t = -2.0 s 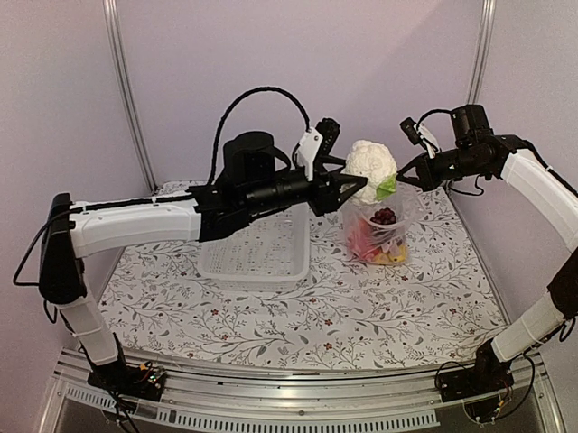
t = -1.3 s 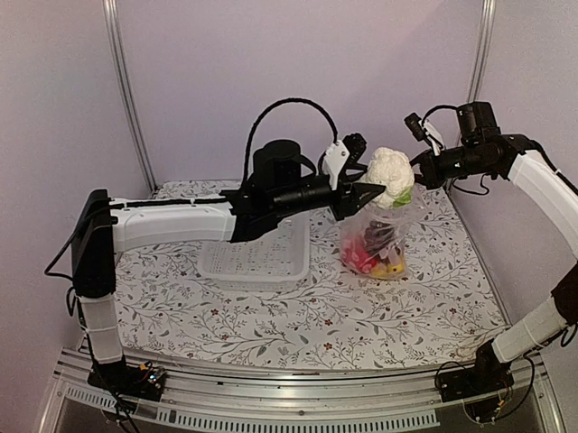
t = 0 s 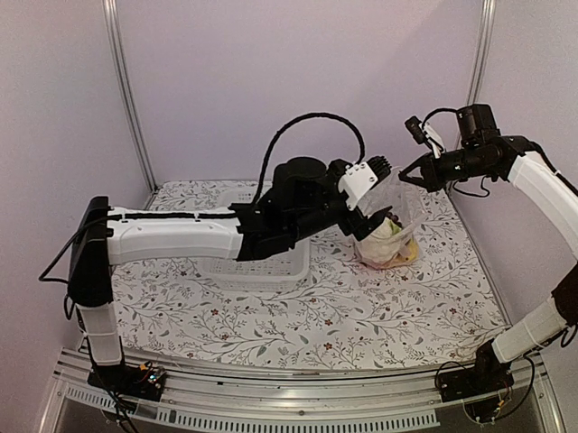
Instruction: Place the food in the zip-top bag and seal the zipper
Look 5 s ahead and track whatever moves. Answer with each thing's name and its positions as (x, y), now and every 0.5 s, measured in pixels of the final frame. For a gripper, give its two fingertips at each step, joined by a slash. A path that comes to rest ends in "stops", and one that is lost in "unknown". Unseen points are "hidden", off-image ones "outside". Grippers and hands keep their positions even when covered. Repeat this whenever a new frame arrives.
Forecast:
white toy cauliflower: (378, 241) (373, 241) (370, 249) (367, 247) (368, 248) (368, 248) (368, 244) (368, 242) (369, 240) (369, 237) (370, 235)
clear zip-top bag with toy food: (388, 224) (387, 229) (383, 237) (383, 241) (383, 243) (384, 243) (383, 242) (382, 241) (381, 235) (380, 231) (381, 229)
robot's left gripper: (363, 173)/(390, 210) (378, 202)/(386, 232) (373, 252)/(374, 268) (382, 241)/(382, 241) (388, 236)/(388, 236) (387, 230)/(387, 230) (387, 222)/(387, 222) (388, 209)/(389, 213) (335, 191)/(355, 220) (304, 187)/(323, 207) (324, 190)/(333, 202)
robot's right gripper: (400, 177)/(401, 176) (398, 181)/(398, 181) (387, 196)/(387, 196) (389, 192)/(392, 186) (402, 190)/(408, 179) (420, 202)/(427, 188) (422, 221)/(429, 204) (417, 211)/(420, 203) (422, 202)/(422, 201) (428, 196)/(429, 195) (429, 191)/(430, 190)

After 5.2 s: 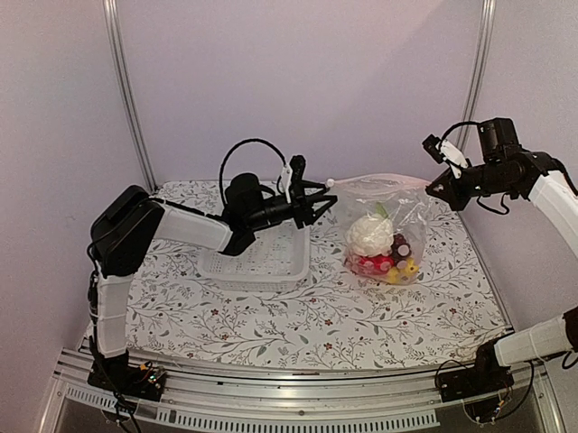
white toy cauliflower: (370, 235) (370, 233) (363, 240) (355, 248) (350, 253) (351, 256) (351, 256) (347, 252) (344, 250) (335, 256) (331, 260)
clear zip-top bag with toy food: (382, 228) (382, 226) (374, 230) (366, 235) (359, 239) (357, 244) (356, 244) (355, 243) (354, 242) (347, 246) (344, 250)
robot's left gripper: (328, 189)/(335, 199) (335, 189)/(335, 190) (342, 185)/(342, 185) (366, 202)/(366, 202) (344, 210)/(344, 210) (330, 223)/(330, 223) (332, 218)/(333, 219) (329, 211)/(337, 221) (329, 210)/(330, 211) (324, 212)/(324, 212) (318, 220)/(318, 220)
robot's right gripper: (428, 191)/(429, 190) (427, 186)/(428, 185) (431, 171)/(440, 164) (429, 166)/(433, 153) (404, 200)/(404, 184) (374, 222)/(374, 205) (358, 219)/(358, 208) (350, 206)/(350, 205) (349, 207)/(349, 199) (338, 204)/(336, 181) (320, 212)/(317, 192)

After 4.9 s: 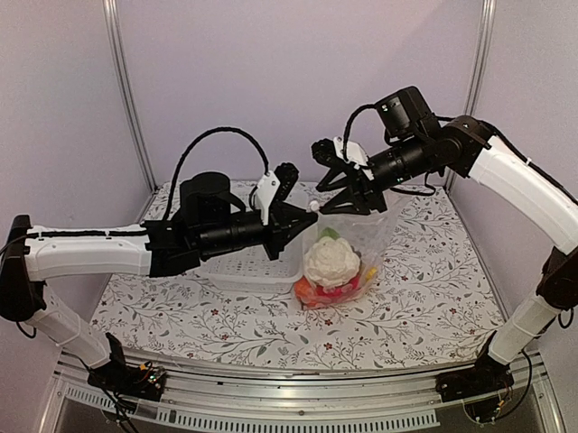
white toy cauliflower: (331, 260) (331, 261) (331, 261) (331, 261) (331, 261) (331, 261) (331, 261) (326, 262) (317, 264) stops
clear zip-top bag with toy food: (344, 250) (344, 251) (344, 251) (344, 251) (344, 251) (344, 251) (344, 251) (339, 252) (331, 255) stops
robot's left gripper: (317, 219)/(317, 219) (318, 220)/(318, 220) (316, 219)/(316, 219) (316, 219)/(316, 219) (316, 219)/(316, 219) (315, 219)/(315, 219) (319, 216)/(319, 216) (312, 216)/(312, 216) (294, 217)/(294, 217) (288, 219)/(288, 219) (288, 219)/(288, 219)
robot's right gripper: (321, 212)/(318, 191) (315, 207)/(313, 196) (314, 215)/(313, 209) (314, 214)/(313, 207) (315, 210)/(314, 205) (313, 211)/(312, 208) (316, 209)/(316, 206) (321, 206)/(320, 203) (337, 202)/(337, 199) (357, 202)/(357, 199) (378, 204)/(378, 202)

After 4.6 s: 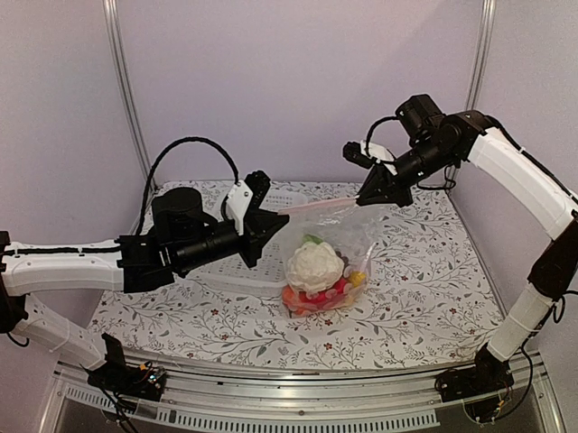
white toy cauliflower: (314, 265) (314, 265) (314, 265) (346, 255) (342, 205) (334, 252) (332, 258) (333, 259) (334, 257) (334, 254) (346, 246)
clear zip-top bag with toy food: (327, 255) (327, 255) (327, 255) (357, 242) (360, 199) (350, 251) (349, 257) (349, 257) (351, 252) (354, 246) (368, 247)
robot's left gripper: (288, 219)/(288, 219) (288, 219)/(288, 219) (289, 220)/(289, 220) (336, 202)/(336, 202) (333, 157)/(333, 157) (324, 217)/(332, 234) (343, 268)/(349, 293) (353, 287)/(353, 313) (360, 281)/(359, 294) (366, 256)/(366, 256) (370, 216)/(370, 217)
robot's right gripper: (361, 201)/(361, 199) (381, 204)/(381, 202) (388, 205)/(388, 203) (412, 192)/(413, 190) (418, 170)/(419, 168) (422, 217)/(424, 204) (416, 272)/(418, 256) (417, 289)/(420, 271) (417, 289)/(420, 271) (417, 235)/(418, 220) (421, 225)/(420, 207)

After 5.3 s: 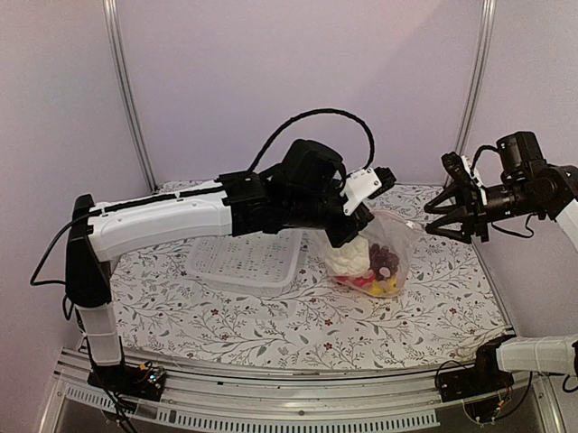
white toy cauliflower: (347, 254) (345, 254) (344, 257) (343, 258) (344, 259) (344, 260) (345, 262) (349, 261) (357, 257) (363, 254) (368, 255)
clear zip-top bag with toy food: (368, 252) (366, 251) (364, 252) (362, 254) (362, 255) (363, 257) (363, 257) (367, 254) (373, 249) (377, 244) (381, 243)
robot's left gripper: (370, 217)/(370, 218) (367, 216)/(367, 217) (367, 215)/(371, 221) (393, 197)/(399, 212) (406, 214)/(410, 226) (411, 214)/(413, 222) (411, 221)/(411, 223) (375, 223)/(376, 225) (347, 228)/(348, 230) (323, 229)/(324, 231) (306, 231)/(314, 245)
robot's right gripper: (427, 229)/(425, 210) (416, 237)/(416, 227) (411, 224)/(411, 224) (412, 225)/(412, 225) (412, 227)/(412, 227) (412, 228)/(412, 228) (412, 228)/(412, 228) (422, 213)/(422, 213) (427, 205)/(427, 205) (432, 200)/(432, 200) (437, 196)/(437, 196)

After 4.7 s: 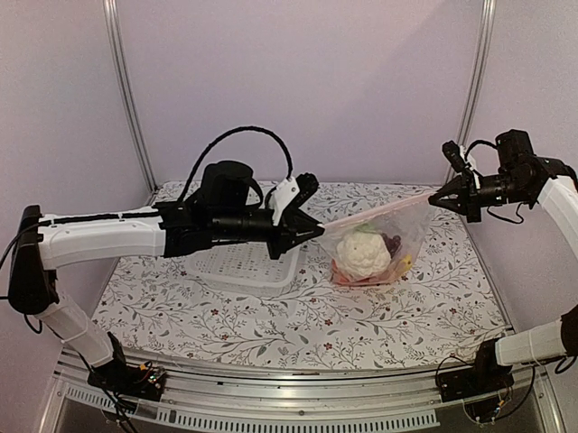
white toy cauliflower: (363, 253) (371, 256) (374, 257) (371, 255) (371, 254) (365, 257) (359, 260) (359, 262) (359, 262) (354, 262) (342, 263)
clear zip-top bag with toy food: (377, 243) (383, 243) (386, 243) (386, 241) (386, 240) (385, 249) (384, 257) (384, 258) (384, 258) (379, 257) (365, 256)
robot's left gripper: (319, 228)/(321, 231) (312, 231)/(319, 245) (332, 245)/(338, 262) (338, 240)/(342, 247) (342, 237)/(343, 240) (347, 235)/(347, 235) (343, 233)/(343, 233) (344, 235)/(344, 235) (344, 236)/(344, 236) (338, 234)/(338, 234) (312, 230)/(312, 230)
robot's right gripper: (432, 200)/(432, 199) (437, 196)/(437, 196) (437, 196)/(437, 196) (437, 196)/(437, 196) (437, 196)/(437, 196) (398, 204)/(398, 182) (349, 236)/(347, 218) (344, 232)/(343, 221) (341, 228)/(341, 225) (343, 225)/(342, 222) (380, 214)/(380, 211)

